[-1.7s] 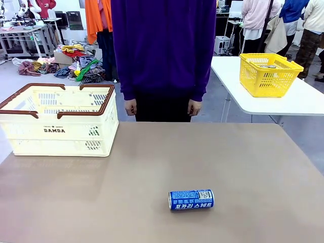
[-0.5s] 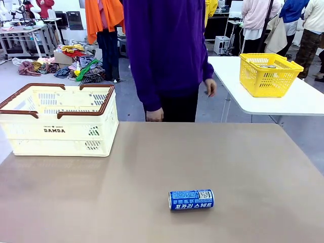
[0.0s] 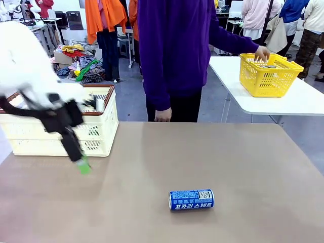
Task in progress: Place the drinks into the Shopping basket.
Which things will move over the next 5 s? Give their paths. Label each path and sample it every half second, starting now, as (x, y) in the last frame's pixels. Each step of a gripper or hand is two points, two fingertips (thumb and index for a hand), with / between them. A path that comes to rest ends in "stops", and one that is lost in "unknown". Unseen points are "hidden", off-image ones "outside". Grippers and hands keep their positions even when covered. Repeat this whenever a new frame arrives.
blue Pocari Sweat can: (263, 77) (263, 77) (244, 82) (213, 89) (177, 109) (138, 136) (100, 163) (84, 174) stops
hand on the left: (170, 120)/(167, 123) (165, 119)/(162, 122) outside outside outside outside (130, 113)/(128, 114) (135, 115)/(132, 116) (143, 118)/(139, 120) (147, 120)/(143, 122) outside
hand on the right: (255, 60)/(264, 62) (259, 65)/(264, 65) (241, 71)/(249, 72) (208, 78)/(221, 80) (184, 91)/(197, 94) (165, 109)/(174, 112) (146, 126)/(152, 129) (157, 129)/(161, 132) (188, 124)/(192, 126) (206, 121)/(210, 123) (206, 122)/(210, 124)
robot's left gripper: (77, 168)/(77, 158) (146, 193)/(143, 170) (146, 191)/(144, 169) (169, 193)/(165, 168) (178, 189)/(177, 166) (68, 121)/(84, 101) outside outside outside (95, 106)/(75, 97) (160, 159)/(144, 137)

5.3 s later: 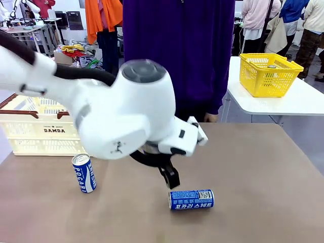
blue Pocari Sweat can: (191, 199) (191, 199) (191, 199) (191, 199) (190, 197) (188, 194) (190, 151) (159, 120) (129, 96) (103, 72) (79, 55)
hand on the left: outside (147, 116)/(144, 118) (143, 114)/(140, 117) (139, 112)/(136, 115) (139, 111)/(136, 114) (140, 113)/(136, 116) (139, 117)/(136, 119) outside outside outside (135, 120)/(132, 122)
hand on the right: (205, 121)/(208, 124) (202, 120)/(206, 122) (198, 116)/(201, 119) (194, 113)/(197, 116) (193, 111)/(196, 114) (194, 115)/(197, 118) outside (198, 119)/(200, 122) (196, 119)/(198, 122) (193, 119)/(196, 122) (191, 120)/(194, 122)
robot's left gripper: (172, 184)/(159, 160) (195, 207)/(186, 182) (196, 209)/(191, 185) (195, 209)/(191, 185) (192, 209)/(189, 193) (188, 207)/(187, 199) (197, 178)/(195, 170) (150, 126)/(149, 118) (152, 130)/(151, 122) (131, 86)/(127, 82) (88, 63)/(81, 61)

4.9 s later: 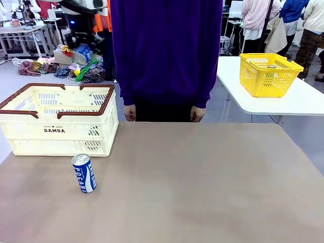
blue Pocari Sweat can: (83, 54) (62, 62) (54, 70) (60, 84) (62, 102) (65, 114) (70, 120) (74, 127) (78, 130) (82, 131) (83, 131)
robot's left gripper: (97, 63)/(91, 62) (60, 72)/(52, 71) (61, 75)/(53, 74) (71, 92)/(63, 91) (70, 109)/(63, 109) (72, 119)/(65, 119) (77, 119)/(63, 119) (80, 114)/(60, 113) (83, 92)/(63, 95) (30, 62)/(19, 85) (9, 97)/(8, 121)

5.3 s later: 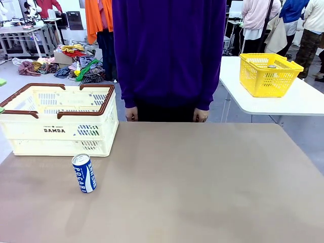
green drink can: (270, 78) (270, 78) (270, 78) (270, 78) (270, 78) (270, 78) (272, 69) (276, 47) (244, 111) (244, 184) (243, 190)
hand on the left: (137, 120)/(134, 123) (137, 120)/(134, 123) (138, 120)/(134, 122) (145, 119)/(141, 122) (162, 121)/(158, 124) (177, 121)/(173, 124) (177, 120)/(173, 123) (169, 120)/(165, 123) (150, 120)/(146, 122) (135, 105)/(132, 107) (137, 106)/(134, 108)
hand on the right: (194, 120)/(197, 123) (194, 120)/(197, 123) (193, 118)/(196, 120) (199, 107)/(202, 109) (219, 87)/(222, 91) (249, 72)/(256, 74) (265, 63)/(272, 61) (264, 51)/(271, 41) (232, 108)/(248, 109) (228, 176)/(252, 178) (238, 179)/(252, 184)
robot's left gripper: (2, 87)/(2, 112) (2, 86)/(2, 112) (2, 87)/(2, 112) (18, 91)/(7, 112) (58, 116)/(29, 123) (98, 139)/(69, 139) (98, 138)/(69, 139) (92, 154)/(64, 152) (97, 165)/(71, 165) (96, 172)/(69, 173) (94, 174)/(74, 175)

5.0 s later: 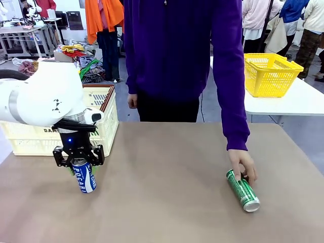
blue Pocari Sweat can: (84, 174) (82, 177) (72, 125) (63, 73) (59, 79) (60, 84) (55, 97) (54, 111) (56, 114) (57, 118) (58, 127)
hand on the left: (137, 106)/(134, 108) (136, 111)/(133, 113) (139, 115)/(135, 117) (142, 119)/(138, 120) (139, 121)/(136, 123) (140, 120)/(137, 123) (143, 118)/(140, 121) (135, 113)/(132, 115) (134, 109)/(131, 111) (135, 110)/(132, 113) (136, 112)/(133, 114)
hand on the right: (238, 179)/(252, 184) (223, 147)/(232, 152) (211, 135)/(218, 139) (200, 123)/(205, 126) (203, 124)/(206, 127) (202, 124)/(206, 127) (204, 116)/(206, 119) (195, 113)/(197, 115) (192, 113)/(195, 115) stops
robot's left gripper: (94, 174)/(74, 175) (91, 178)/(74, 178) (83, 138)/(64, 141) (70, 62)/(53, 66) (68, 79)/(52, 82) (68, 82)/(53, 86) (67, 97)/(51, 99) (61, 112)/(47, 113) (64, 114)/(50, 115) (66, 114)/(47, 115) (68, 110)/(46, 112)

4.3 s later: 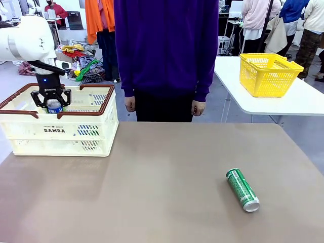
blue Pocari Sweat can: (56, 114) (58, 123) (59, 132) (61, 134) (64, 136) stops
robot's left gripper: (64, 115)/(49, 116) (68, 112)/(45, 113) (66, 98)/(44, 103) (14, 65)/(3, 89) outside outside stops
robot's right gripper: outside outside outside outside outside outside outside outside (317, 123)/(319, 87) (264, 131)/(241, 111) (253, 129)/(228, 122)

